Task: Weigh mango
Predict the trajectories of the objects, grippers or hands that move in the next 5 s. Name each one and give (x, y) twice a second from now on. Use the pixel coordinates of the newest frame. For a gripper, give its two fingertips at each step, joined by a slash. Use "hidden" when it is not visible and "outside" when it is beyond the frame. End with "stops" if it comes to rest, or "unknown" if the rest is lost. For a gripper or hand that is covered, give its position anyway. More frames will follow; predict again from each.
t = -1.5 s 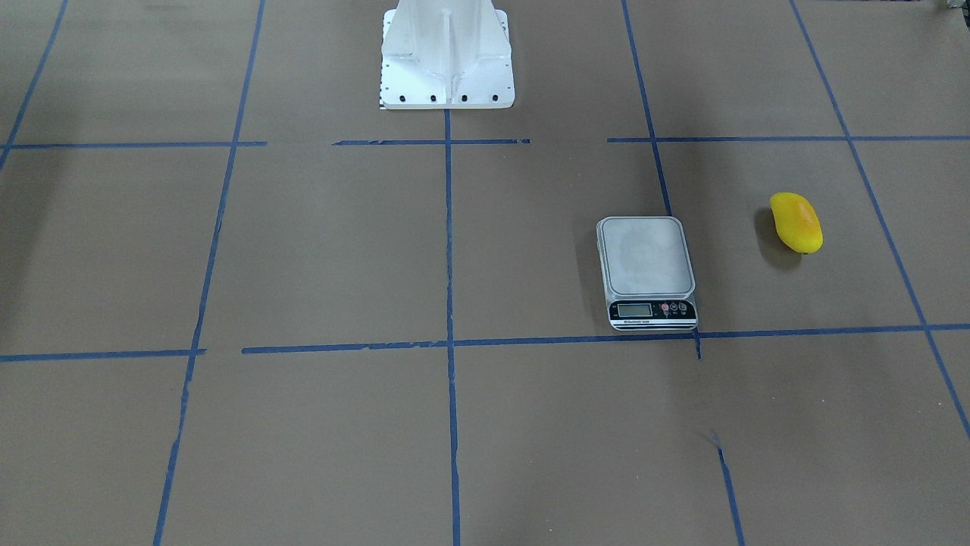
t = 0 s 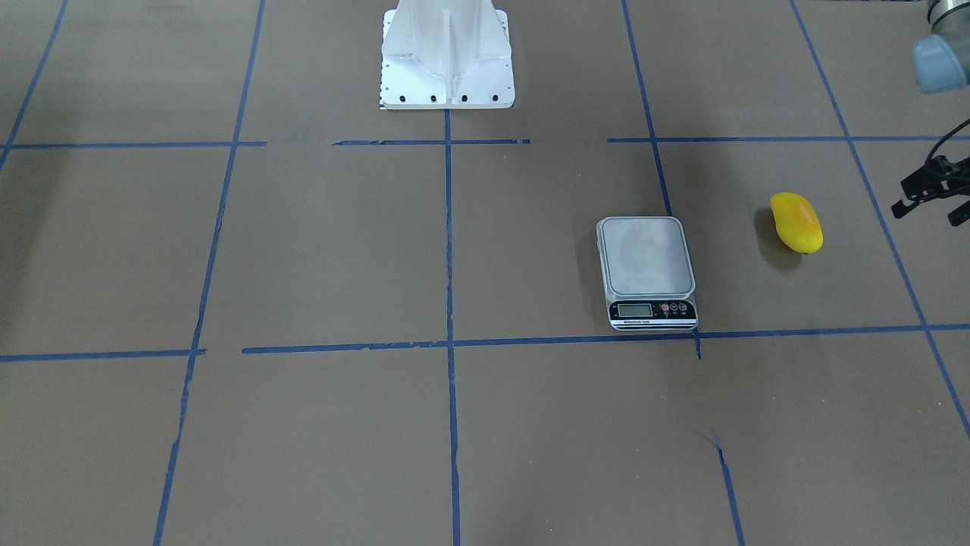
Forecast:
yellow mango: (796, 221) (796, 221) (793, 221) (787, 218) (780, 215) (755, 218) (701, 229) (659, 238) (655, 239) stops
robot's left gripper: (948, 221)/(897, 213) (854, 225)/(806, 223) (824, 218)/(778, 219) (818, 220)/(773, 220) (808, 221)/(771, 221) (770, 204)/(737, 200) (693, 221)/(659, 222) (662, 234)/(629, 237) (661, 242)/(627, 244) (707, 244)/(653, 245) (903, 244)/(837, 240)

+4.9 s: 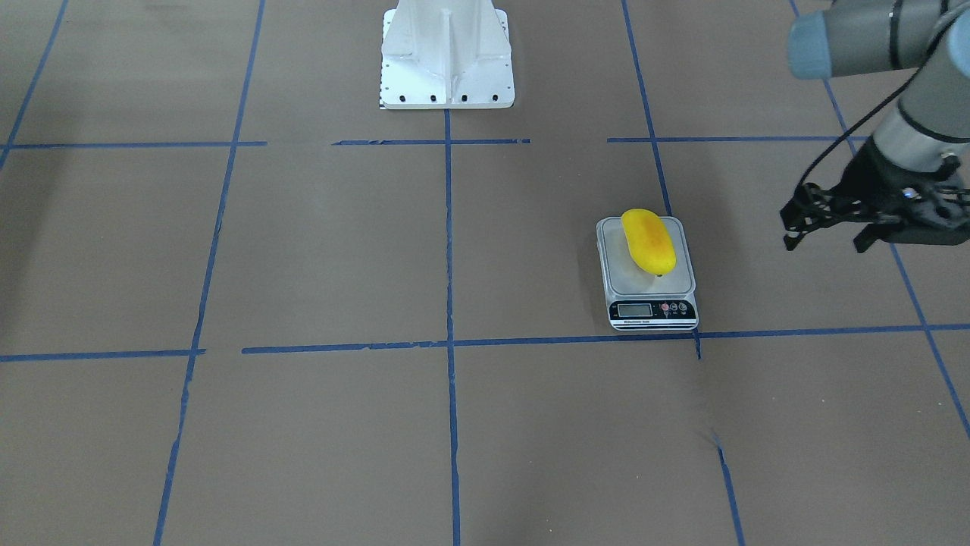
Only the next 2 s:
robot's left gripper: (850, 248)/(786, 245) outside/(961, 211) outside stops

